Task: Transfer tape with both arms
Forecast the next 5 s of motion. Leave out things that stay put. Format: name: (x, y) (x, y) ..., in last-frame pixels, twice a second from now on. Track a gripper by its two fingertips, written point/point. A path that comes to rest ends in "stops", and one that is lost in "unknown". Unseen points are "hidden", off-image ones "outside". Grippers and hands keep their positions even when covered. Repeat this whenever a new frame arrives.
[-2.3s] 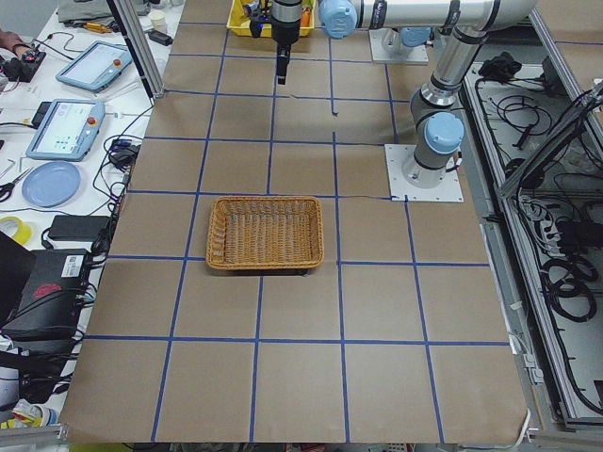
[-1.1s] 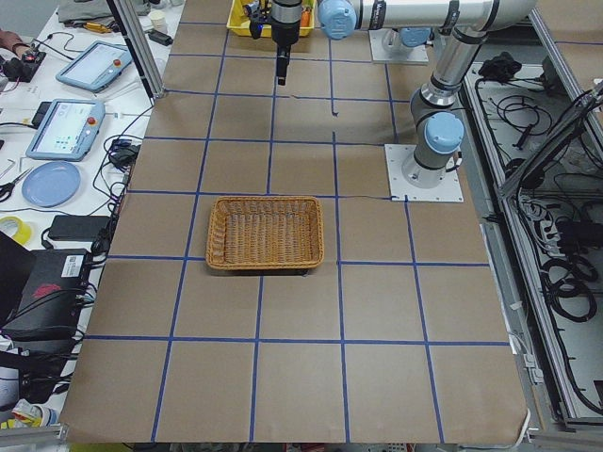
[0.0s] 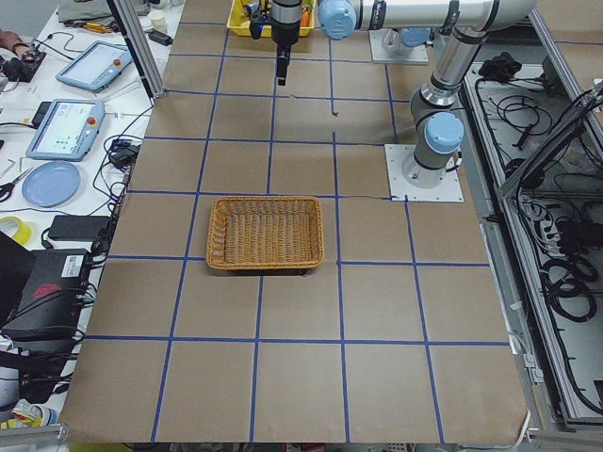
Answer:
robot's right gripper: outside outside outside outside outside outside (281, 6)/outside (281, 13)/(276, 9) (274, 4)/(272, 2) outside (238, 20)/(237, 17)

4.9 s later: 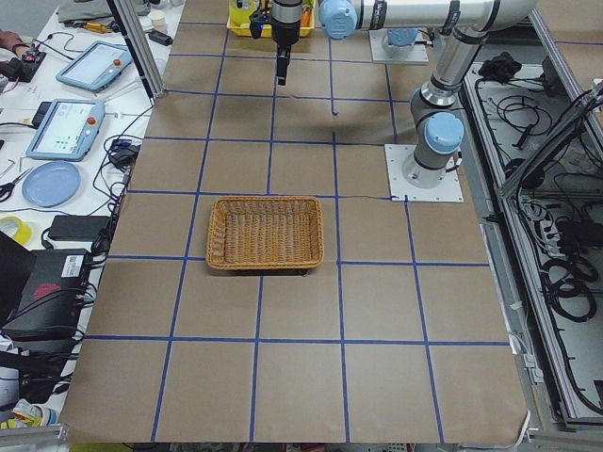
yellow tape roll: (243, 11) (241, 42) (238, 72) (238, 83) (240, 87) stops
robot's left gripper: (282, 85)/(285, 67) (280, 85)/(283, 67) (281, 86)/(284, 68) (284, 91)/(287, 73) (283, 93)/(285, 74) (270, 99)/(273, 80) (239, 104)/(241, 83) (228, 103)/(229, 82) (233, 104)/(236, 85) (239, 105)/(243, 87) (240, 102)/(242, 94)
robot's right gripper: (242, 8)/(241, 5) (235, 48)/(234, 45) (238, 72)/(238, 70) (243, 85)/(242, 82) (240, 83)/(239, 73) (240, 47)/(238, 33) (267, 4)/outside (283, 1)/outside stops

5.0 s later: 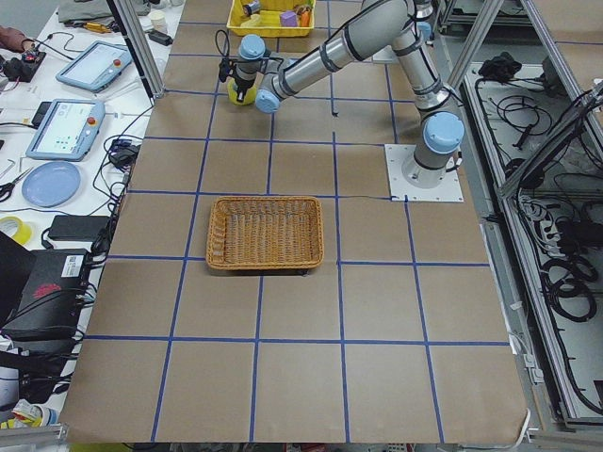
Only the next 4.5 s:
yellow tape roll: (241, 90) (233, 99) (226, 108) (234, 149) (249, 197) (257, 224) (258, 229) (258, 234) stops
robot's left gripper: (240, 102)/(242, 94) (232, 92)/(233, 88) (222, 114)/(222, 109) (229, 163)/(230, 157) (247, 222)/(249, 215) (253, 242)/(254, 236) (257, 238)/(258, 215) (268, 193)/(267, 167) (263, 129)/(267, 107) (272, 91)/(275, 71)

